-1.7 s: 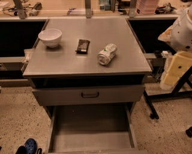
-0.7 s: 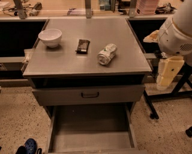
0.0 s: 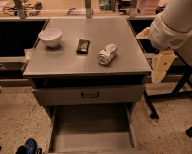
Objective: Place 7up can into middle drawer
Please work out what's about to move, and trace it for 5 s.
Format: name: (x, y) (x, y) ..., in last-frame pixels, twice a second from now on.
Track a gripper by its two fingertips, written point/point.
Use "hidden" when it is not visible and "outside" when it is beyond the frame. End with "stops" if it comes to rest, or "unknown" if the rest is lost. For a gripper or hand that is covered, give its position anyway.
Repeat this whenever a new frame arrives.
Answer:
silver-green 7up can: (107, 54) (107, 54) (107, 54) (107, 54) (107, 54) (107, 54) (107, 54) (108, 54) (109, 54) (112, 61) (116, 68)
robot gripper with yellow fingers: (136, 37)/(155, 82) (123, 38)/(148, 78) (116, 37)/(144, 74) (109, 34)/(140, 67) (99, 36)/(134, 59) (93, 41)/(128, 55) (94, 51)/(124, 59) (99, 58)/(116, 63) (99, 57)/(115, 65) (101, 63)/(115, 72) (104, 68)/(116, 80)

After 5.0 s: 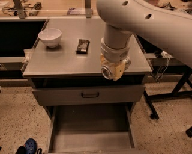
silver-green 7up can: (116, 68) (120, 71) (119, 74) (115, 76) (109, 89) (106, 103) (108, 110) (111, 120) (111, 125) (108, 125) (104, 129)
robot gripper with yellow fingers: (104, 68)/(116, 80) (108, 70)/(117, 83) (107, 72)/(114, 86) (103, 75)/(110, 88) (99, 87)/(104, 100) (96, 101)/(100, 112) (99, 107)/(101, 118) (102, 117)/(103, 127) (102, 122)/(103, 132) (100, 122)/(101, 132) (97, 128)/(99, 137)

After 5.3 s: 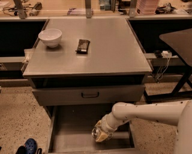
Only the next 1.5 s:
silver-green 7up can: (102, 133) (101, 136) (101, 136) (97, 137)
robot gripper with yellow fingers: (95, 132)/(97, 141) (94, 134)/(96, 144) (94, 134)/(96, 143) (95, 123)/(97, 148)

